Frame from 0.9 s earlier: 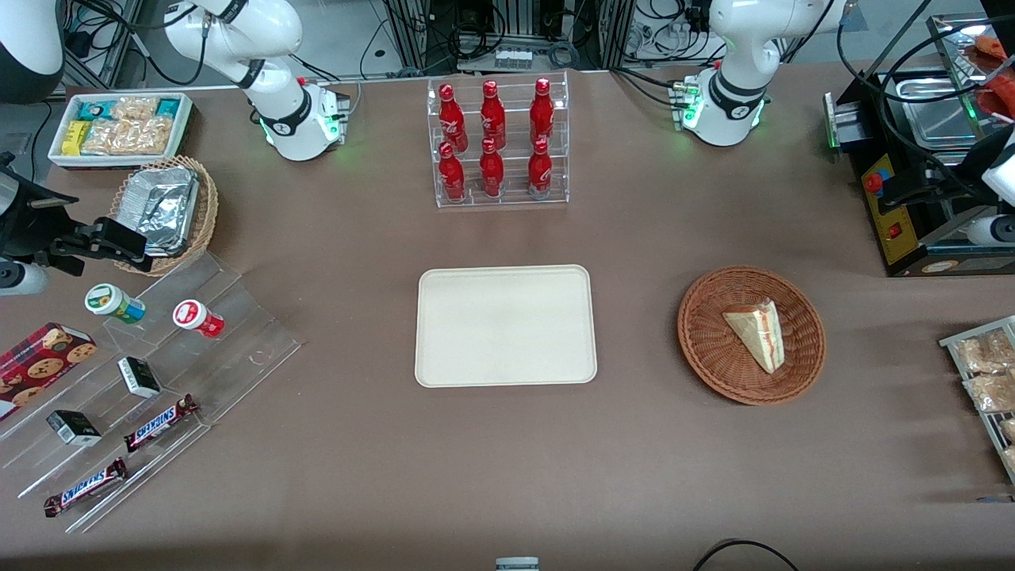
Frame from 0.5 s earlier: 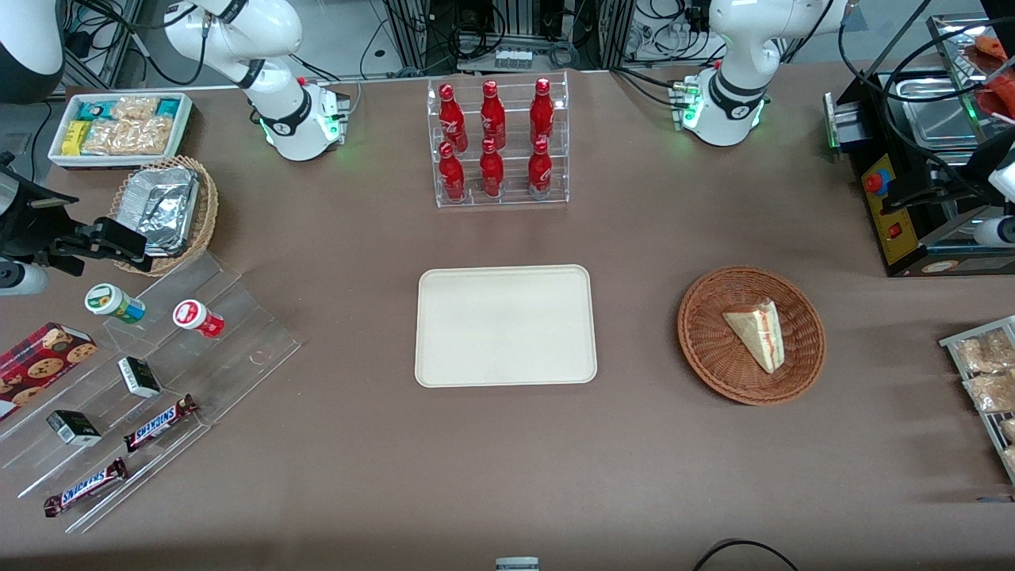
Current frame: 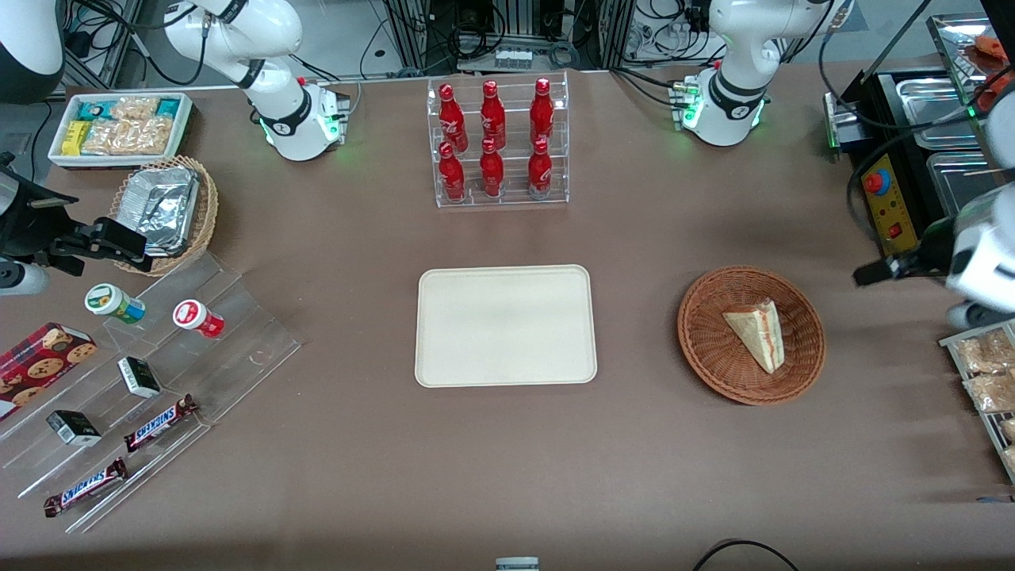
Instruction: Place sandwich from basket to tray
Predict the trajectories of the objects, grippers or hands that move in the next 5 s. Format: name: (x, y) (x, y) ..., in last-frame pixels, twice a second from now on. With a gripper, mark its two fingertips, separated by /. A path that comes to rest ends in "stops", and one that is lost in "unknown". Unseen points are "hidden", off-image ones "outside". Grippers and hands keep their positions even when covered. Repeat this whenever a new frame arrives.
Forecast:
triangular sandwich: (760, 333) (760, 333) (760, 334) (761, 334) (765, 321) (672, 308) (552, 320) (507, 328) (498, 330) stops
gripper: (858, 279)/(913, 262) (782, 330)/(814, 301) (753, 322)/(782, 296) (753, 323)/(772, 306) (767, 309)/(774, 303) (684, 284)/(692, 281) (543, 295)/(551, 293) (499, 309)/(505, 308) (489, 314)/(518, 308) (564, 299)/(613, 273) (748, 270)/(809, 247)

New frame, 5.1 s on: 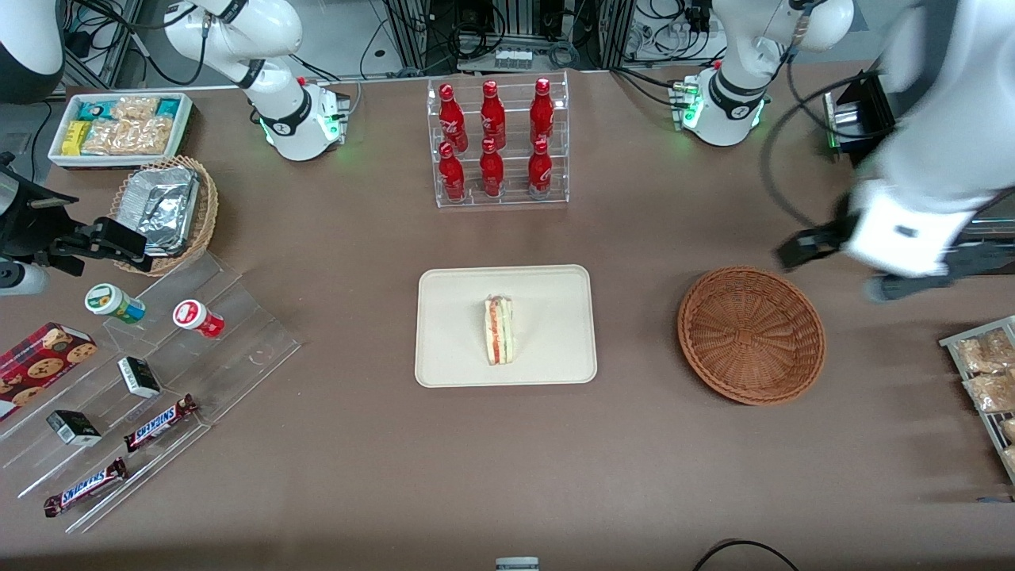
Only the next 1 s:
gripper: (789, 265)/(852, 243) (873, 242)/(938, 234) (886, 214)/(954, 210)

